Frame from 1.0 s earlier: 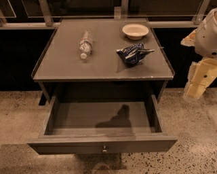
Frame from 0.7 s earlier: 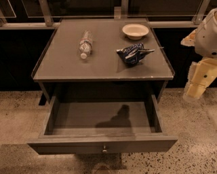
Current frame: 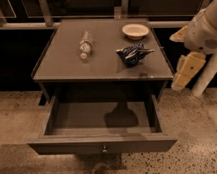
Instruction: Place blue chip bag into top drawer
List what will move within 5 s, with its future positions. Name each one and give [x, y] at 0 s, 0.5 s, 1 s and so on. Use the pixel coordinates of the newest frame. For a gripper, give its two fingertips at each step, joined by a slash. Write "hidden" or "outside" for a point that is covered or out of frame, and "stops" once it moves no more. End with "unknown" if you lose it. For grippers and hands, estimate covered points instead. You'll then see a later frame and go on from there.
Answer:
blue chip bag: [134, 54] [134, 54] [134, 54] [134, 54] [134, 54] [134, 55] [134, 55] [135, 58] [137, 59] [138, 67] [139, 75]
robot gripper: [176, 89]/[170, 38] [157, 79]/[150, 37] [143, 72]/[137, 34] [137, 70]/[131, 33] [136, 71]/[129, 37] [133, 66]/[128, 44] [131, 61]/[128, 49] [132, 61]/[129, 50] [136, 60]/[132, 51] [137, 69]/[135, 59] [139, 79]/[137, 68]

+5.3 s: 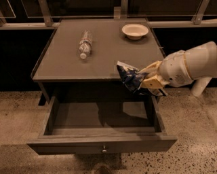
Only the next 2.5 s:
blue chip bag: [139, 80] [140, 96] [142, 112] [143, 124] stops
robot gripper: [140, 85]/[139, 73] [141, 99]/[141, 88] [142, 113]/[142, 103] [142, 122]/[144, 113] stops

